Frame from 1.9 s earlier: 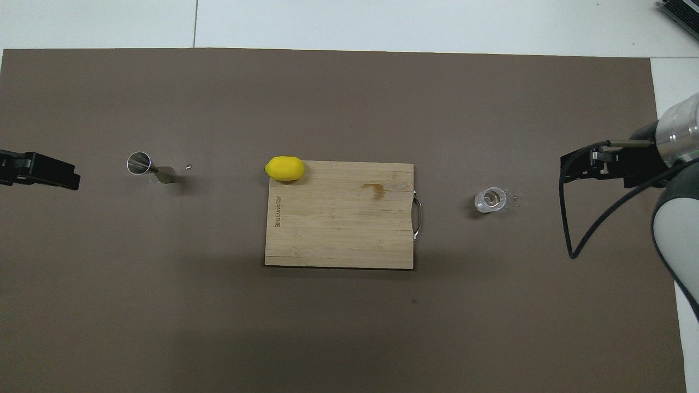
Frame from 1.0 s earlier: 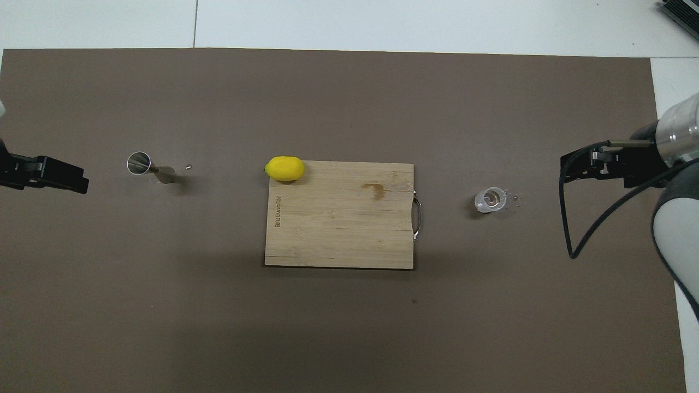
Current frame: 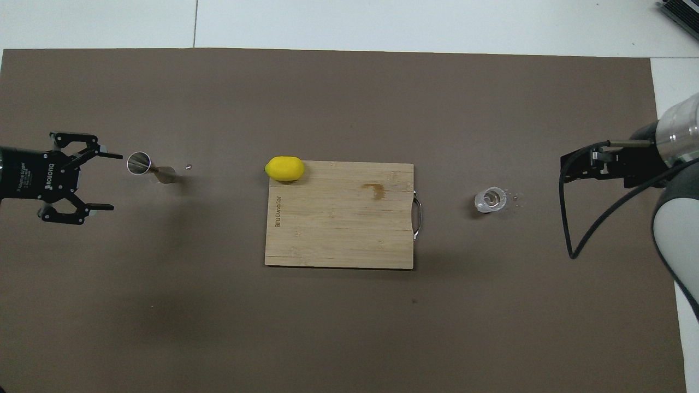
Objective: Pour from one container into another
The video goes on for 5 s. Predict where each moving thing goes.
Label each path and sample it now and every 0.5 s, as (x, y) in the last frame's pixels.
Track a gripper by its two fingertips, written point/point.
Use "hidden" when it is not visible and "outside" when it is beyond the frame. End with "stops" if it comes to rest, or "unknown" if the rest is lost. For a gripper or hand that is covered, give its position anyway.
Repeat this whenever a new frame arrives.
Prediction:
steel jigger: (151, 168) (151, 168) (151, 168) (151, 168) (151, 168) (151, 168) (151, 168) (150, 167) (185, 147) (286, 151) (367, 182)
robot's left gripper: (118, 157)/(110, 204) (102, 150)/(125, 188) (109, 159)/(136, 189) (120, 157)/(149, 183) (128, 157)/(154, 179) (129, 155)/(152, 174) (134, 153)/(157, 171) (136, 154)/(153, 166) (167, 135)/(181, 150) (289, 133)/(303, 152) (366, 168)/(381, 186)
robot's right gripper: (625, 181)/(565, 176) (625, 180)/(565, 176) (625, 180)/(565, 176) (625, 180)/(565, 176) (625, 180)/(565, 176) (625, 180)/(565, 176) (625, 180)/(565, 176) (625, 180)/(565, 176) (626, 180)/(566, 176) (627, 182)/(567, 174) (590, 199)/(544, 164)

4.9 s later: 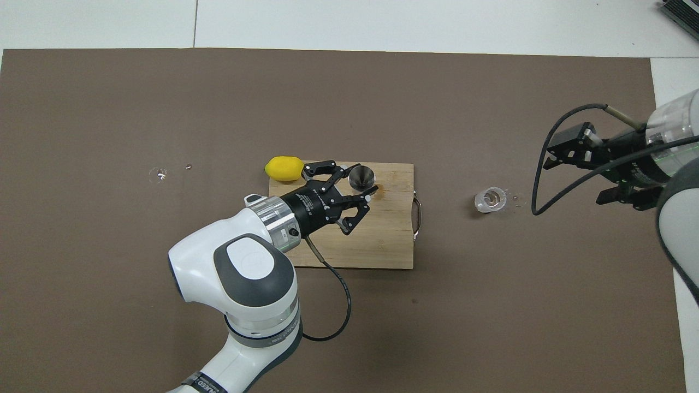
steel jigger: (362, 180) (389, 189) (383, 186) (379, 186) (376, 188) (370, 189) stops
small clear glass: (490, 200) (490, 200) (490, 200) (490, 200) (490, 200) (490, 200) (490, 200) (490, 188) (468, 180) (431, 178) (408, 175)
robot's left gripper: (358, 165)/(373, 183) (386, 174)/(400, 192) (379, 170)/(393, 188) (377, 174)/(391, 191) (374, 175)/(387, 193) (363, 167)/(386, 200) (350, 136)/(379, 175) (291, 87)/(324, 133) (160, 34)/(199, 86) (148, 61)/(159, 114) (149, 129)/(118, 166)
robot's right gripper: (598, 196)/(549, 165) (553, 206)/(531, 160) (520, 198)/(510, 155) (509, 202)/(502, 162) (504, 209)/(498, 172) (493, 216)/(488, 179) (487, 218)/(483, 185) (485, 205)/(483, 184) (461, 191)/(459, 169) (429, 193)/(426, 171) (410, 189)/(407, 166)

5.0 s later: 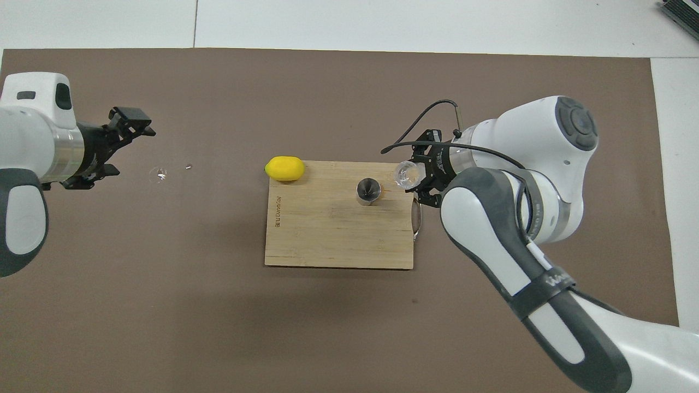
small clear glass: (407, 175) (395, 180) (388, 183) (386, 184) (384, 184) (385, 183) (387, 181) (397, 173) (431, 177) (468, 187) (496, 199)
robot's left gripper: (147, 132)/(113, 168) (119, 178)/(67, 181) (94, 178)/(35, 174) (84, 181)/(24, 177) stops
robot's right gripper: (409, 189)/(406, 166) (396, 189)/(392, 167) (396, 192)/(389, 170) (399, 191)/(390, 170) (399, 191)/(389, 170) (399, 190)/(389, 170) (400, 188)/(392, 166) (397, 186)/(393, 163) (430, 191)/(428, 169) (463, 199)/(462, 178) (493, 209)/(490, 189)

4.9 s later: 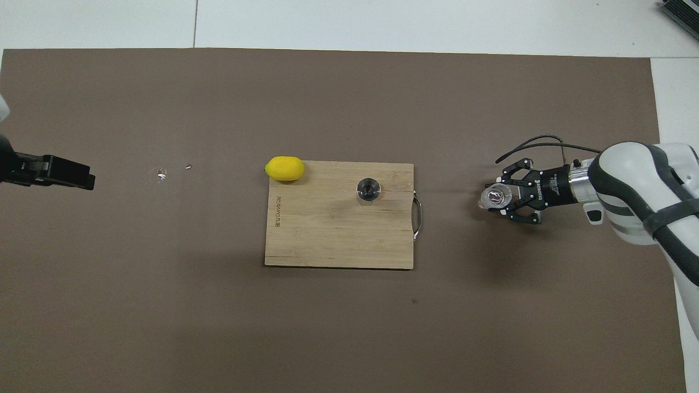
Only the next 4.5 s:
robot's right gripper: (489, 208)/(487, 188) (496, 215)/(493, 195) (517, 222)/(514, 185) (561, 216)/(551, 177) (537, 214)/(504, 185) (542, 193)/(498, 179) (600, 173)/(547, 162) (626, 183)/(567, 178) stops

